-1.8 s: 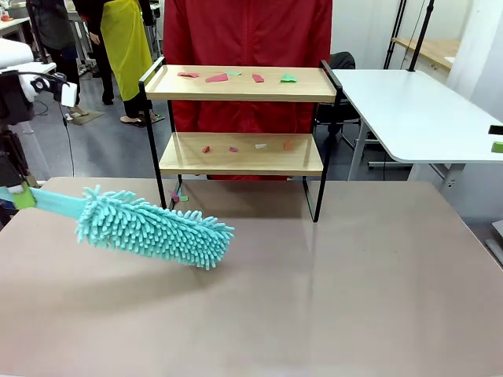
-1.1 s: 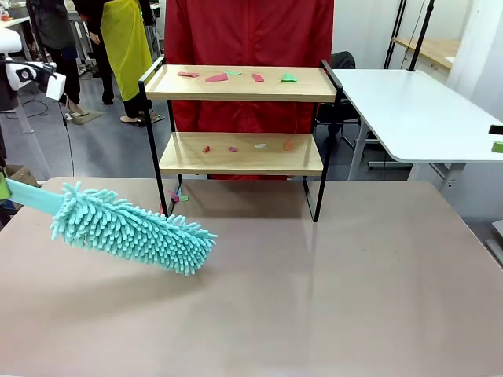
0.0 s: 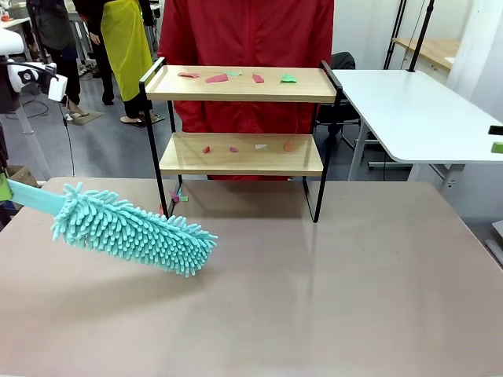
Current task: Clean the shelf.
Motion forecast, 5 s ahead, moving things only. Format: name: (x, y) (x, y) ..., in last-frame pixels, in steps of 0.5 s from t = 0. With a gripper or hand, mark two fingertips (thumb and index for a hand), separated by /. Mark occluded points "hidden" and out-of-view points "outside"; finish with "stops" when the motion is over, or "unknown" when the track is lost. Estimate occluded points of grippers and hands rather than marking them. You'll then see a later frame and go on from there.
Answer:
turquoise microfiber duster: (109, 225) (109, 225) (109, 225) (109, 225) (109, 225) (133, 214) (186, 187) (240, 162) (247, 156) (254, 150) (268, 141)
black gripper with green fingertips: (3, 200)/(7, 194) (3, 200)/(7, 194) (3, 200)/(7, 194) (3, 200)/(7, 194) (3, 200)/(7, 194) (27, 194)/(30, 189) (83, 185)/(86, 180) (149, 173)/(150, 167) (178, 167)/(177, 162) (208, 162)/(204, 158) (244, 157)/(238, 154)
hand on the left: outside (250, 126)/(246, 131) (251, 128)/(246, 134) (252, 130)/(247, 138) (253, 130)/(247, 138) (253, 130)/(247, 138) (251, 120)/(247, 126) (239, 128)/(234, 134) outside outside outside

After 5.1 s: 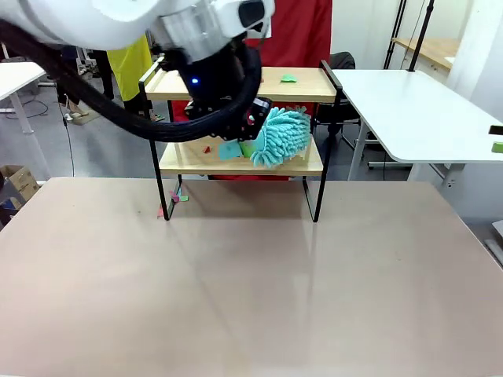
turquoise microfiber duster: (270, 139) (284, 134) (293, 137) (303, 150) (302, 159) (298, 161) (282, 162) (253, 163) (222, 164) (193, 163) (166, 158)
small red paper scrap: (207, 149) (207, 149) (207, 149) (207, 149) (207, 149) (207, 149) (207, 149) hidden hidden hidden (178, 208)
white paper scrap: hidden hidden (261, 146) (261, 146) hidden hidden hidden hidden hidden hidden (152, 211)
black gripper with green fingertips: (251, 156)/(245, 153) (274, 152)/(268, 151) (296, 154)/(288, 153) (307, 169)/(298, 169) (307, 182)/(296, 181) (303, 186)/(293, 185) (284, 187)/(275, 187) (255, 188)/(246, 188) (223, 189)/(214, 188) (192, 189)/(182, 188) (164, 183)/(153, 182)

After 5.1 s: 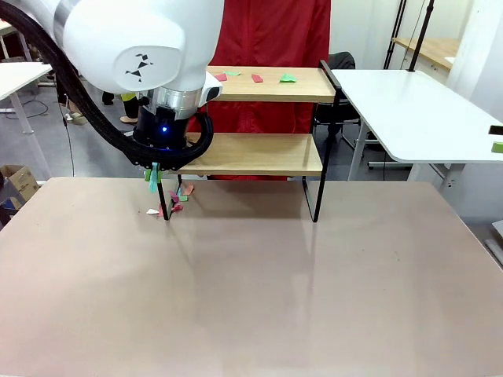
turquoise microfiber duster: (161, 156) (166, 150) (174, 144) (187, 135) (201, 127) (223, 132) (236, 147) (228, 166) (164, 206) (111, 233) (82, 225)
black gripper with green fingertips: (159, 182)/(148, 181) (165, 176)/(155, 175) (171, 169)/(161, 167) (176, 160)/(168, 158) (182, 152)/(175, 148) (172, 155)/(169, 150) (160, 168)/(160, 163) (134, 173)/(135, 167) (61, 185)/(64, 180) (6, 200)/(10, 195) outside

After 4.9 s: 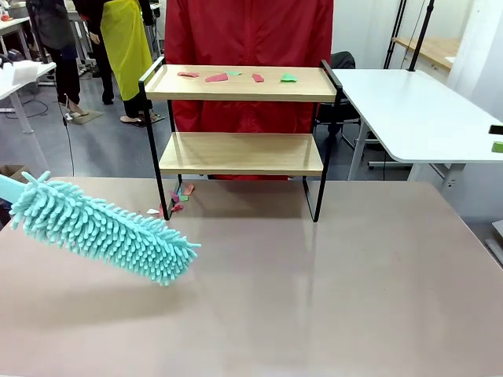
turquoise microfiber duster: (82, 224) (82, 230) (82, 230) (82, 230) (82, 230) (82, 230) (82, 230) (96, 207) (121, 170) (177, 61) (221, 8)
black gripper with green fingertips: outside outside outside outside outside outside outside outside (0, 150)/(3, 145) (46, 49)/(50, 44) outside
hand on the right: outside outside outside (300, 107)/(304, 113) (263, 37)/(264, 44) (260, 48)/(259, 54) (257, 59)/(255, 65) (255, 64)/(253, 69) (255, 64)/(253, 69) outside outside

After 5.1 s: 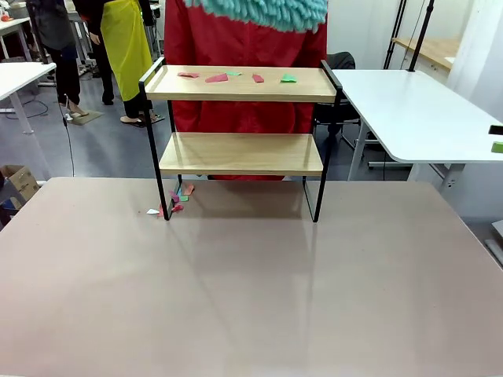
turquoise microfiber duster: (229, 0) (271, 2) (290, 6) (308, 28) (313, 60) (318, 70) (318, 74) (305, 73) (276, 72) (233, 73) (194, 70)
long red paper scrap: (189, 75) (189, 75) (189, 75) (189, 75) (189, 75) (189, 75) (189, 75) (189, 75) (189, 75) (181, 75) (174, 93)
large pink paper scrap: (218, 78) (218, 78) (218, 78) (218, 78) (218, 78) (218, 78) (218, 78) (218, 78) (218, 78) (196, 79) (173, 117)
pale green paper scrap: (233, 73) (233, 73) (233, 73) (233, 73) (233, 73) (233, 73) (233, 73) (233, 73) (233, 73) (209, 74) hidden
pinkish-red paper scrap: (258, 78) (258, 78) (258, 78) (258, 78) (258, 78) (258, 78) (258, 78) (258, 78) (242, 77) (206, 77) (170, 105)
bright green paper scrap: (288, 79) (288, 79) (288, 79) (288, 79) (288, 79) (288, 79) (288, 79) (280, 78) (254, 77) (214, 76) (184, 98)
black gripper with green fingertips: outside outside outside (315, 33)/(303, 33) (324, 72)/(310, 71) (328, 89)/(314, 87) (328, 96)/(314, 95) (313, 95)/(300, 94) (283, 92)/(270, 92) (238, 95)/(224, 94) (198, 92)/(184, 91)

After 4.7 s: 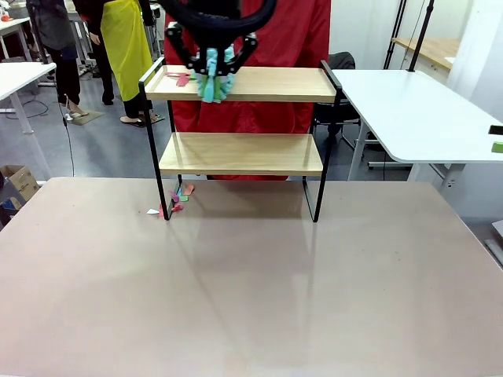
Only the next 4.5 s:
turquoise microfiber duster: (215, 74) (181, 67) (147, 60) (121, 54) (125, 51) (105, 27) (118, 11) (166, 25) (215, 56) (212, 112)
long red paper scrap: (175, 75) (173, 105) (171, 136) (170, 160) (170, 160) (170, 160) (170, 160) (170, 160) (170, 160) hidden
large pink paper scrap: (182, 80) (166, 141) (150, 202) (138, 251) stops
pinkish-red paper scrap: (189, 77) (157, 124) (126, 170) (101, 207) stops
bright green paper scrap: (196, 76) (177, 113) (158, 150) (143, 180) stops
black gripper with green fingertips: (217, 97)/(203, 97) (186, 89)/(171, 88) (155, 81)/(140, 79) (133, 73)/(117, 71) (137, 70)/(121, 68) (104, 41)/(91, 38) (95, 27)/(85, 23) (111, 42)/(105, 36) (121, 67)/(120, 61) (103, 99)/(105, 93)

